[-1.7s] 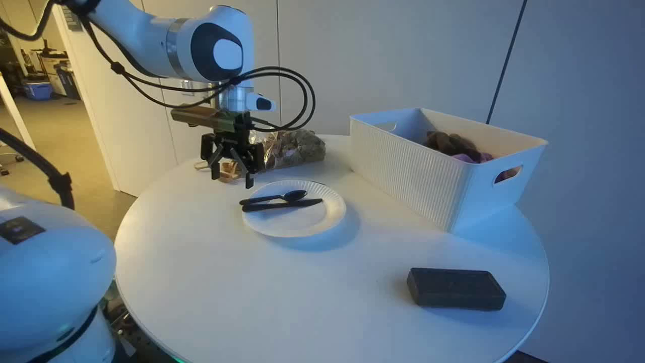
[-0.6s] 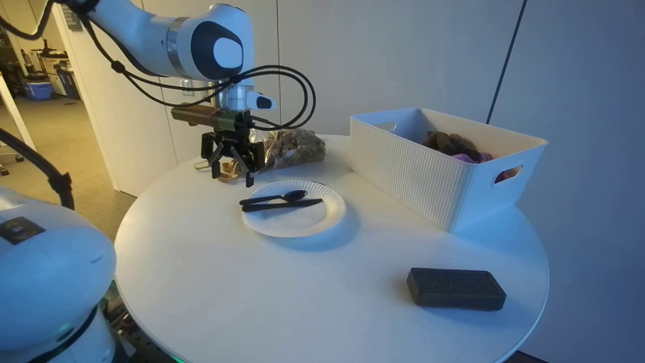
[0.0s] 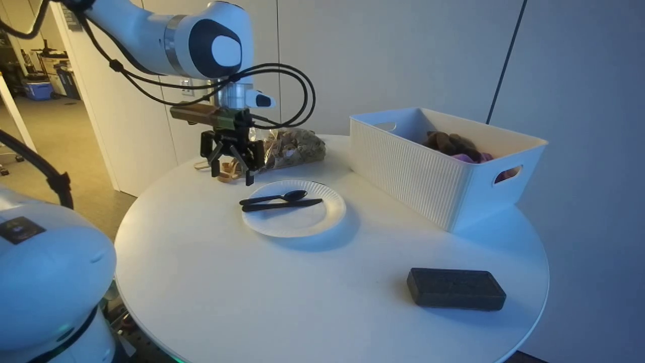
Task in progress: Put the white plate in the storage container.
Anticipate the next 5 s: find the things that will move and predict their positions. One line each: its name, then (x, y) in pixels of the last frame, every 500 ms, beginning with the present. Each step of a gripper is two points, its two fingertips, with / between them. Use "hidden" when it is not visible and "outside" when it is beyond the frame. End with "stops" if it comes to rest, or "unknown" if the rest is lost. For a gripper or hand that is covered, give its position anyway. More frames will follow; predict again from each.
white paper plate: (293, 209) (293, 209) (293, 209) (293, 209) (293, 209) (293, 207) (290, 202) (282, 189) (282, 185) (284, 191) (284, 193)
black plastic spoon: (276, 198) (276, 198) (276, 198) (276, 198) (276, 198) (275, 197) (272, 194) (267, 184) stops
black plastic knife: (282, 205) (282, 205) (282, 205) (282, 205) (282, 205) (281, 204) (279, 201) (272, 190) (272, 186) (275, 190) (275, 192)
gripper: (250, 184)/(218, 177) (257, 168)/(226, 157) (270, 154)/(236, 126) (271, 188)/(245, 149) (292, 226)/(272, 185) (314, 246)/(296, 206) (305, 227)/(291, 188) (286, 205)/(280, 164) (287, 194)/(286, 173) (302, 223)/(296, 202) (293, 228)/(278, 190)

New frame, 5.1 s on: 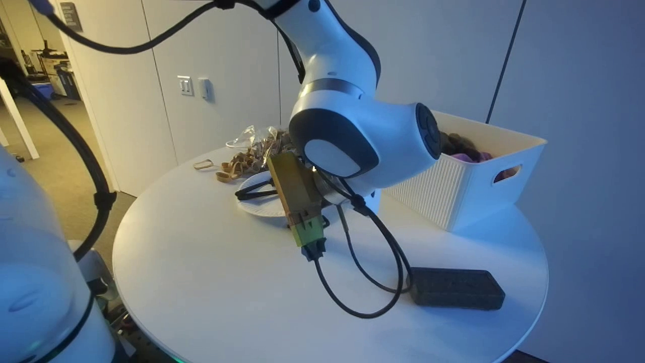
white paper plate: (284, 193) (282, 189) (280, 181) (274, 169) (267, 166) (265, 166) hidden hidden hidden hidden (353, 70)
black plastic spoon: (265, 183) (264, 180) (262, 174) (257, 165) (251, 161) (249, 160) hidden hidden hidden hidden (332, 61)
black plastic knife: (275, 192) (273, 188) (271, 181) (265, 171) (259, 167) (256, 166) hidden hidden hidden hidden (336, 64)
gripper: (289, 228)/(275, 189) (262, 210)/(252, 171) (265, 209)/(249, 175) (267, 193)/(254, 174) (261, 187)/(259, 184) (256, 180)/(255, 178) (265, 172)/(264, 169) (301, 174)/(300, 171) (309, 146)/(308, 143) (318, 123)/(317, 120) (348, 77)/(347, 74)

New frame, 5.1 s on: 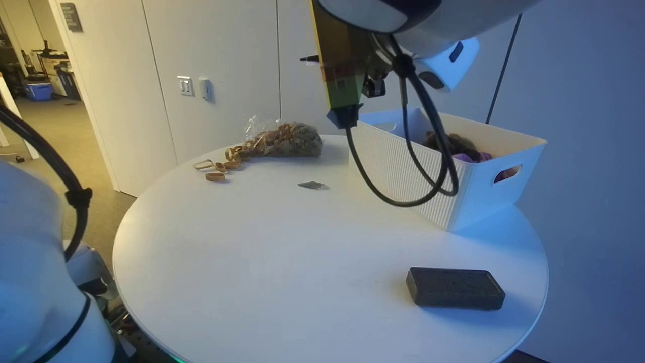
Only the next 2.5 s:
white paper plate: (357, 66) (395, 75) (419, 92) (426, 117) (426, 129) (426, 129)
black plastic knife: (340, 61) (378, 74) (403, 90) hidden hidden hidden
gripper: (351, 74)/(351, 70) (387, 82)/(387, 79) (414, 96)/(414, 93) (415, 113)/(415, 98) (408, 109)/(406, 72) (379, 133)/(361, 98)

